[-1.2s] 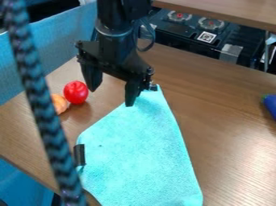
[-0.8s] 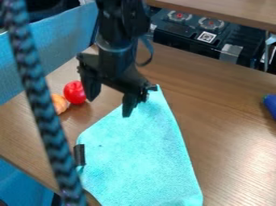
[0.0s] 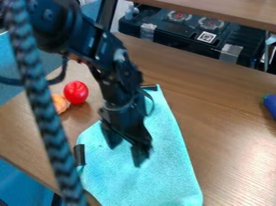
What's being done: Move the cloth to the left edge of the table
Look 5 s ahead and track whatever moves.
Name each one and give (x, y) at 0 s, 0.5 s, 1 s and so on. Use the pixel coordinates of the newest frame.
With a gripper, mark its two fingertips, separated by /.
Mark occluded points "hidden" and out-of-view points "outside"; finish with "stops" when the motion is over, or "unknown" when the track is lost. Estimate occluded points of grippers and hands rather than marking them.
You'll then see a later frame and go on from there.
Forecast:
turquoise cloth: (139, 158) (139, 158) (155, 149) (169, 131) (177, 116) (178, 115) (168, 142) (166, 156) (175, 148) (183, 132) (177, 131)
black robot gripper: (112, 149)/(138, 166) (128, 155)/(153, 175) (144, 143)/(171, 160) (156, 123)/(183, 136) (163, 110)/(191, 120) (165, 115)/(193, 126) (156, 141)/(184, 157) (155, 157)/(184, 175) (163, 148)/(192, 165) (172, 119)/(202, 131) (163, 114)/(191, 126)

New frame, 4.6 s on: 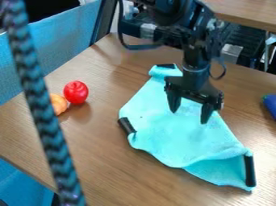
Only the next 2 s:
turquoise cloth: (183, 129) (176, 131) (168, 133) (140, 136) (135, 138)
black robot gripper: (174, 113)/(204, 123) (160, 115)/(188, 126) (146, 117)/(172, 129) (120, 120)/(145, 132) (119, 120)/(144, 131)

